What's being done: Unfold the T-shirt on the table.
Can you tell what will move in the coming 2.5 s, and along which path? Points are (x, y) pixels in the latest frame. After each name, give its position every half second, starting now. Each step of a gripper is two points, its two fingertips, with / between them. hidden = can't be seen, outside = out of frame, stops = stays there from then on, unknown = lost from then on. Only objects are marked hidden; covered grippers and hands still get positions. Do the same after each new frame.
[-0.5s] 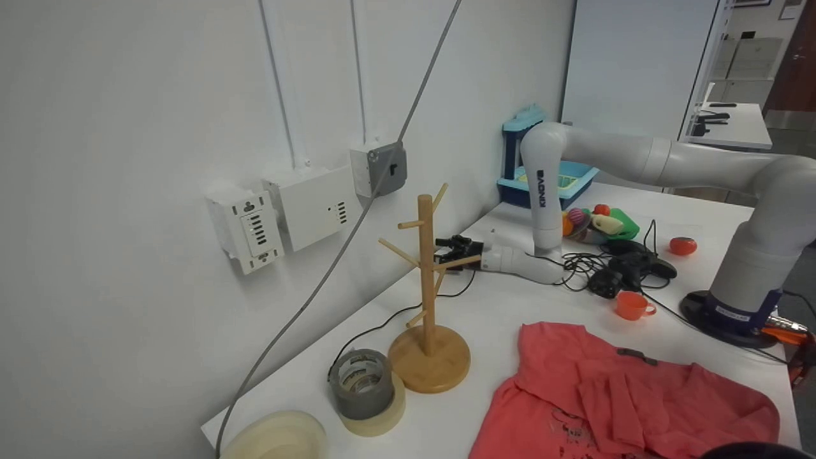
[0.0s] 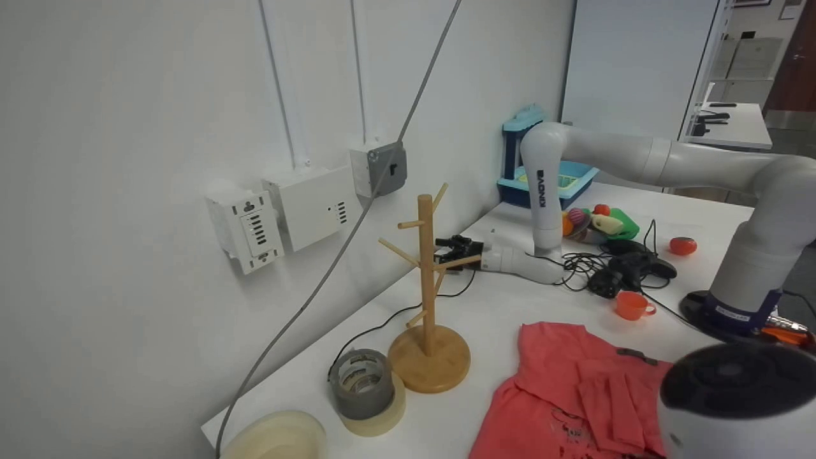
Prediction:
gripper: outside outside (647, 423)/outside (677, 352)/(713, 425) (706, 338)/(742, 408) (706, 339)/(743, 409)

